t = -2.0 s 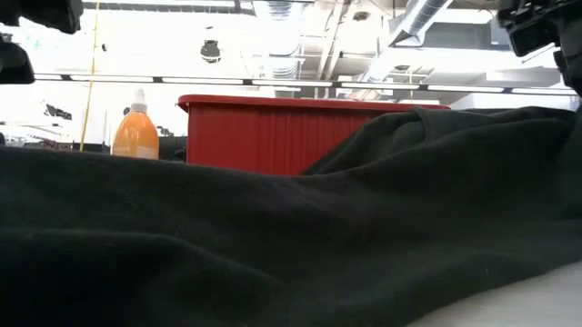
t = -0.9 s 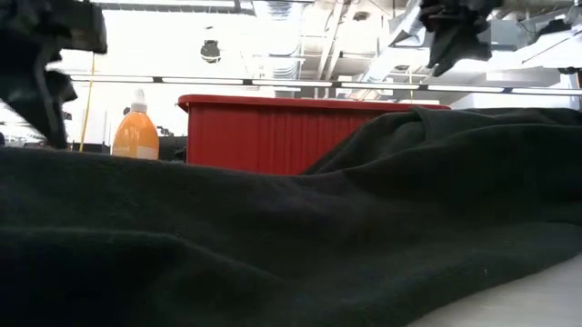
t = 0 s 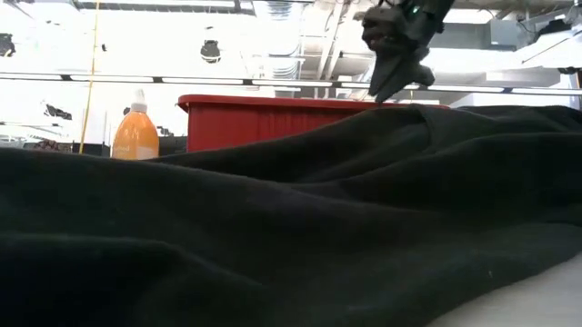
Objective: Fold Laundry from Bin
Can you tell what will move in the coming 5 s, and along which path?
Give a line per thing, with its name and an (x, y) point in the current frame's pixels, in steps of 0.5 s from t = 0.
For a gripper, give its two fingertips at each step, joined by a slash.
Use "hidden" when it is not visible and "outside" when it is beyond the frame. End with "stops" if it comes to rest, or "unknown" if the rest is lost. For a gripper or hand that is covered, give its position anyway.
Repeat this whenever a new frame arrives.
black garment: (300, 216) (303, 219) (303, 219) (303, 219) (304, 220) (305, 221) (306, 222) (298, 215) (266, 181) (260, 169) (262, 168)
left gripper: outside outside outside outside outside outside (29, 217)/(17, 217) (16, 211)/(7, 211) outside outside outside
right gripper: (370, 95)/(378, 104) (353, 115)/(363, 122) (362, 130)/(372, 134) (379, 127)/(387, 129) (384, 113)/(390, 113) (386, 109)/(391, 109) (387, 107)/(392, 107) (391, 101)/(397, 101) (420, 76)/(426, 76) (471, 63)/(478, 63) (523, 70)/(531, 70)

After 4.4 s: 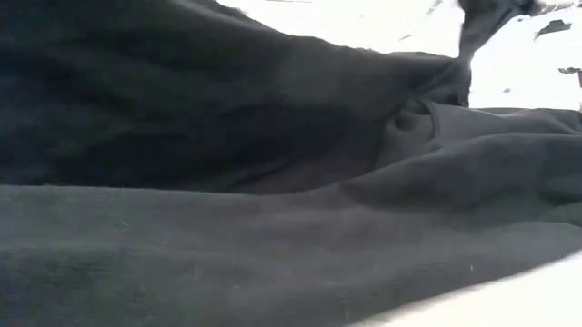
black garment: (259, 169) (262, 167) (262, 173) (262, 176) (271, 188) (292, 207) (294, 207) (292, 198) (286, 183) (302, 202) (314, 220)
left gripper: outside outside outside outside outside outside outside (259, 76)/(263, 27) (279, 67)/(284, 19) (284, 57)/(291, 7) (291, 26)/(303, 0)
right gripper: (460, 62)/(467, 62) (517, 69)/(524, 69) (547, 72)/(559, 74) (470, 42)/(487, 50) (426, 70)/(436, 78) (423, 81)/(434, 88) (434, 96)/(445, 98) (466, 66)/(473, 66) outside (566, 49)/(574, 49) (541, 64)/(548, 63)

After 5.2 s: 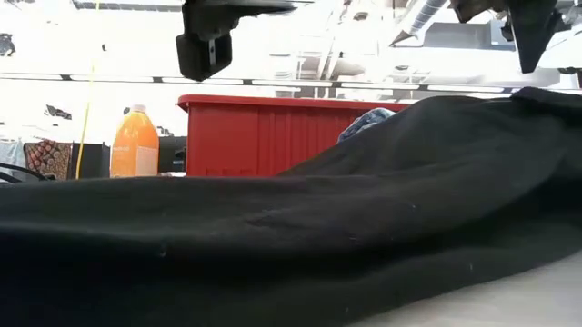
black garment: (314, 221) (314, 221) (314, 221) (314, 221) (314, 221) (314, 221) (322, 197) (327, 181) (346, 185) (359, 189) (360, 188)
left gripper: (296, 8)/(311, 0) outside (257, 37)/(251, 25) (146, 134)/(136, 124) outside outside outside outside outside outside outside
right gripper: (524, 74)/(531, 73) outside outside outside outside outside outside outside (478, 75)/(496, 72) (475, 97)/(493, 94) (487, 102)/(497, 107)

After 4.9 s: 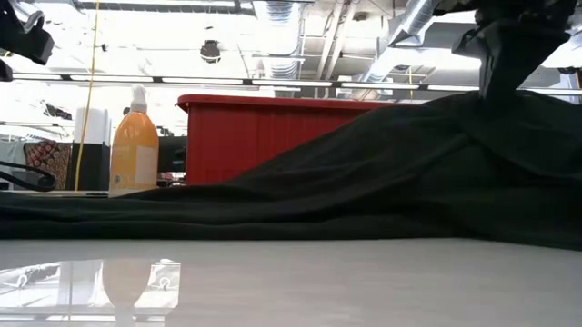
right gripper: (483, 107)/(493, 113) (515, 67)/(523, 69) (526, 69)/(535, 69) (546, 83)/(555, 84) (517, 38)/(526, 54) outside outside outside outside (511, 77)/(520, 79) (529, 90)/(538, 91)

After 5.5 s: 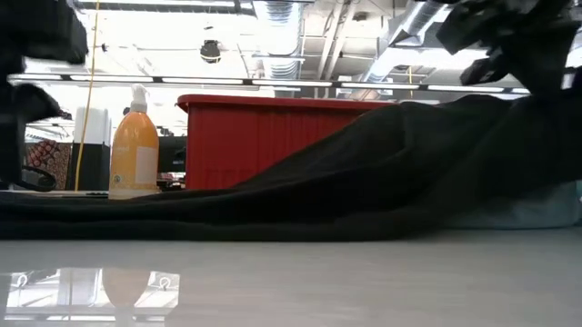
black garment: (350, 185) (332, 174) (314, 163) (322, 206) (318, 236) (318, 234) (318, 231) (318, 229) stops
left gripper: outside outside outside outside outside outside outside outside (96, 189)/(85, 184) (93, 209)/(82, 208) (92, 217)/(83, 217)

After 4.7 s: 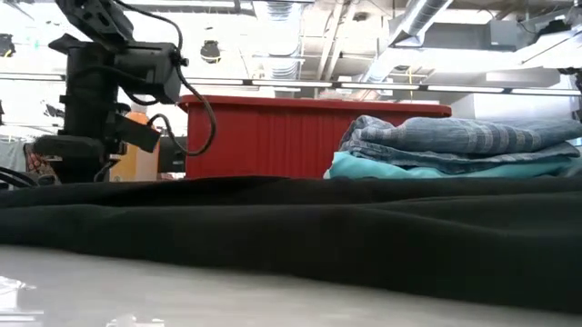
left gripper: (87, 221)/(76, 221) (95, 215)/(87, 215) (111, 203)/(105, 202) (140, 154)/(126, 147) (128, 117)/(98, 102) (107, 114)/(72, 97) (59, 141)/(40, 134) (20, 197)/(10, 199) (7, 217)/(1, 222) (0, 210)/(0, 218) (0, 209)/(0, 216)

